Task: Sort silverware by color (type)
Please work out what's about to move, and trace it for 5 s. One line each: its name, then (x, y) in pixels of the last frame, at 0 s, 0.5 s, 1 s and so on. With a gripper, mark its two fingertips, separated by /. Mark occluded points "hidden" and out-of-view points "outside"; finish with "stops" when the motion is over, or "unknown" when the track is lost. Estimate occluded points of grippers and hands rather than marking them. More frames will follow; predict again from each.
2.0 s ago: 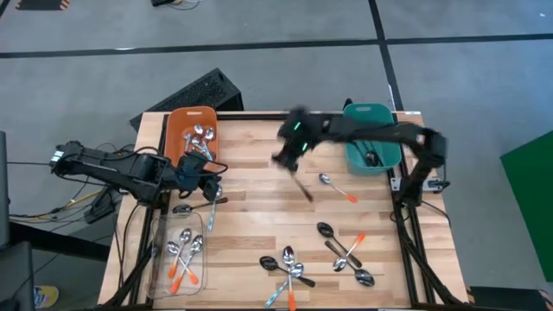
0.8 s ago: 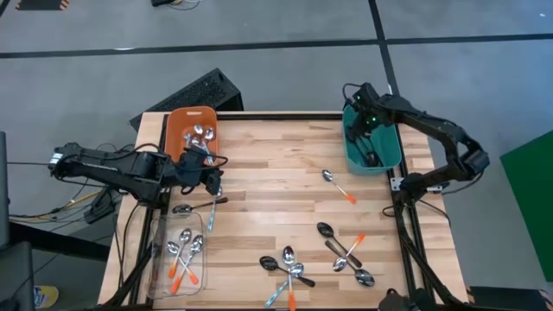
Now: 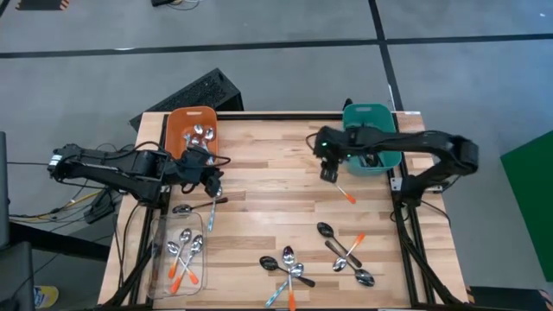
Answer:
orange-handled spoon: (338, 186) (338, 186) (341, 192) (345, 198) (345, 198) (344, 196) (340, 192) (287, 171) (244, 165) (242, 164) (221, 187)
robot's left gripper: (220, 170)/(223, 173) (221, 173)/(224, 176) (220, 171)/(223, 174) (220, 171)/(224, 174) (220, 170)/(223, 173) (220, 171)/(223, 174) (220, 170)/(223, 174) (229, 163)/(234, 168) (247, 160)/(252, 166) (250, 164)/(250, 164) (226, 177)/(226, 177)
robot's right gripper: (321, 164)/(324, 155) (324, 175)/(325, 167) (324, 173)/(324, 165) (340, 181)/(338, 172) (337, 181)/(334, 173) (340, 187)/(338, 184) (326, 178)/(326, 177) (275, 145)/(275, 145) (249, 140)/(249, 139) (249, 140)/(249, 139) (249, 131)/(250, 125)

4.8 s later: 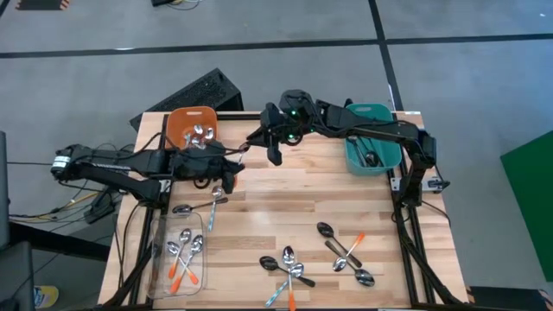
orange-handled spoon: (239, 164) (193, 222) (186, 234) (179, 245) (176, 252) stops
black spoon: (338, 244) (338, 244) (338, 244) (338, 244) (338, 244) (338, 244) (339, 244) (331, 225) (339, 171) (353, 136) (358, 134)
robot's left gripper: (245, 167)/(245, 167) (201, 225)/(201, 225) (180, 251)/(180, 251) (186, 247)/(194, 252) (212, 223)/(216, 232) (229, 205)/(231, 214) (225, 204)/(228, 212) (216, 180)/(219, 187) (215, 169)/(219, 175) (217, 164)/(222, 170) (225, 175)/(230, 181)
robot's right gripper: (248, 142)/(248, 137) (257, 130)/(258, 125) (265, 141)/(267, 136) (315, 178)/(317, 173) (332, 216)/(337, 210) (332, 234)/(341, 225) (334, 241)/(342, 233) (330, 224)/(330, 223) (323, 167)/(324, 167) (356, 123)/(356, 123) (351, 113)/(352, 112)

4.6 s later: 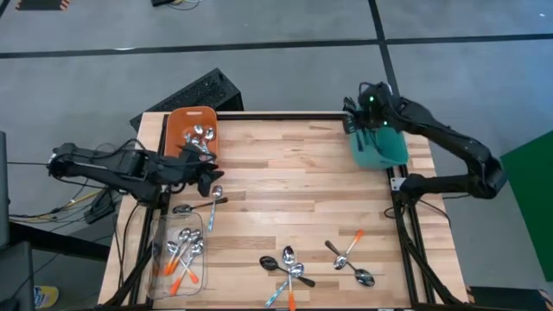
black spoon: (356, 130) (358, 135) (361, 140) stops
blue-handled spoon: (214, 207) (214, 207) (214, 207) (214, 207) (214, 207) (214, 207) (215, 207) (218, 205) (230, 195) (247, 188) (258, 188)
robot's left gripper: (219, 167)/(224, 172) (225, 176)/(230, 182) (225, 176)/(230, 182) (227, 181)/(232, 187) (225, 194)/(232, 199) (212, 205)/(219, 210) (213, 208)/(217, 211) (215, 210)/(215, 210) (226, 202)/(227, 202) (247, 193)/(247, 193) (259, 193)/(259, 193)
robot's right gripper: (352, 119)/(353, 119) (358, 113)/(359, 113) (364, 138)/(366, 137) (352, 139)/(362, 136) (325, 130)/(332, 127) (312, 145)/(318, 142) (313, 140)/(318, 136) (312, 137)/(317, 134) (306, 124)/(310, 121) (303, 132)/(306, 128) (299, 142)/(301, 137)

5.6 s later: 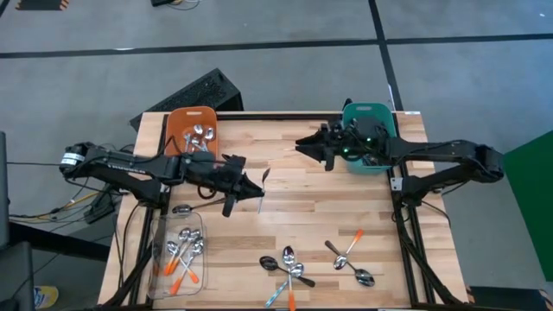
blue-handled spoon: (263, 190) (262, 180) (257, 186) (254, 188) (257, 183) (260, 177) (263, 166) (262, 154) (216, 138) (198, 143) (196, 147)
robot's left gripper: (264, 193)/(264, 194) (265, 185)/(265, 185) (259, 193)/(259, 194) (256, 191)/(255, 191) (259, 180)/(259, 181) (261, 179)/(261, 179) (266, 158)/(266, 161) (265, 146)/(265, 147) (214, 132)/(214, 132) (192, 133)/(194, 133) (213, 126)/(218, 128)
robot's right gripper: (295, 148)/(295, 142) (272, 154)/(270, 148) (261, 150)/(259, 142) (264, 165)/(259, 156) (264, 165)/(259, 155) (262, 156)/(261, 153) (262, 142)/(262, 142) (267, 133)/(267, 133) (273, 121)/(277, 116) (275, 118)/(280, 113) (281, 140)/(285, 134)

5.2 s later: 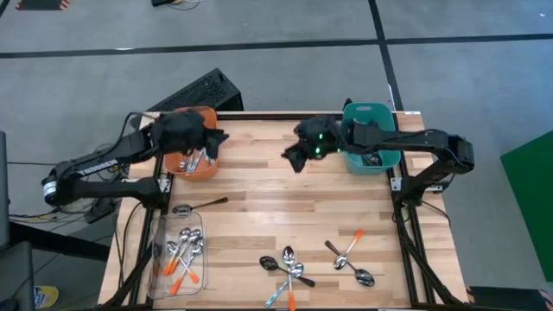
orange-handled spoon: (348, 250) (348, 250) hidden hidden hidden hidden hidden hidden hidden (248, 212) (251, 203)
robot's left gripper: (224, 131)/(228, 134) (231, 175)/(234, 181) (238, 196)/(240, 202) (239, 201)/(242, 207) (238, 207)/(240, 214) (237, 208)/(239, 215) (236, 207)/(238, 214) (233, 211)/(235, 219) (234, 211)/(236, 218) (240, 202)/(242, 208) (243, 196)/(244, 202)
robot's right gripper: (281, 155)/(285, 150) (312, 206)/(315, 202) (339, 244)/(345, 241) (344, 252)/(351, 252) (343, 251)/(348, 251) (343, 251)/(353, 252) (347, 248)/(356, 249) (345, 248)/(349, 247) (309, 231)/(309, 231) (255, 214)/(255, 214) (243, 214)/(242, 213)

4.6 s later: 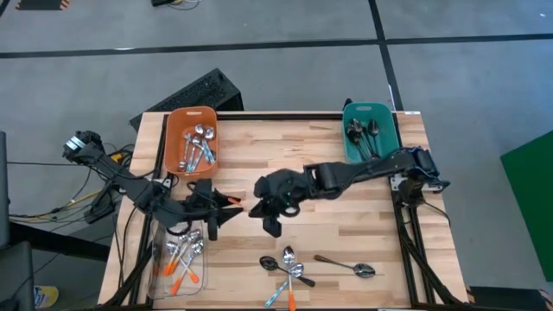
orange-handled spoon: (248, 212) (252, 201) (254, 200) (245, 244) (233, 288) stops
large orange-handled spoon: (289, 277) (289, 277) (289, 277) (289, 277) (289, 277) (289, 277) (289, 277) (290, 277) (290, 276) (282, 262) (273, 241)
robot's left gripper: (241, 200)/(243, 208) (243, 198)/(244, 201) (241, 191)/(241, 191) (241, 190)/(241, 190) (234, 208)/(234, 208) (224, 228)/(225, 231) (225, 225)/(227, 234) (228, 218)/(230, 228) (230, 212)/(233, 221) stops
robot's right gripper: (250, 215)/(250, 214) (244, 212)/(243, 211) (253, 189)/(252, 184) (265, 174)/(265, 172) (261, 223)/(260, 215) (276, 231)/(283, 225) (287, 247)/(299, 240) (286, 255)/(298, 246) (285, 258)/(292, 251) (280, 253)/(280, 252) (272, 219)/(272, 219)

